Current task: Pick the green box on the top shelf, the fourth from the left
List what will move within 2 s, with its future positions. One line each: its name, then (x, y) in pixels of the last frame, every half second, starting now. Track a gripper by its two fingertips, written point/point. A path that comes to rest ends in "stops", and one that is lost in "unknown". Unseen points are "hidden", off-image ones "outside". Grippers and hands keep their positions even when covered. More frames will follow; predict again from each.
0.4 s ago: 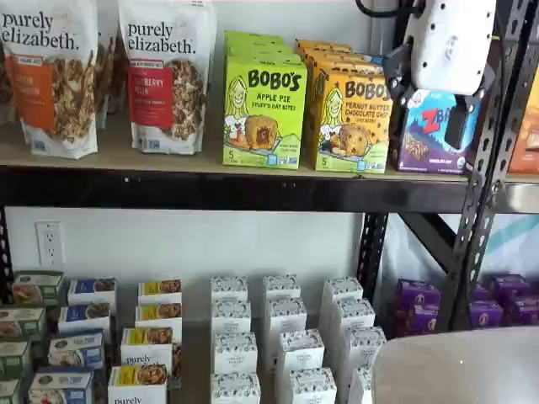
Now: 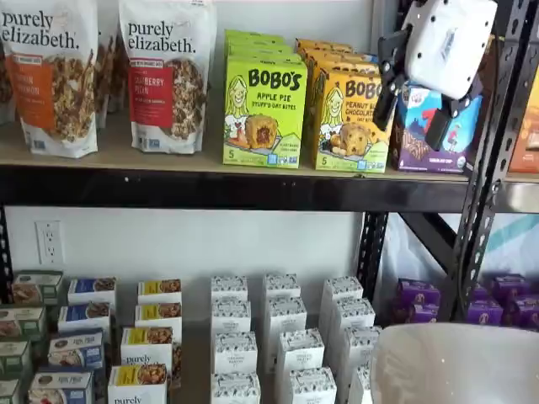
white gripper with black fingers: (381, 129)/(435, 149) (365, 124)/(417, 141) (330, 103)/(382, 115) (297, 90)/(349, 101) (277, 82)/(329, 93)

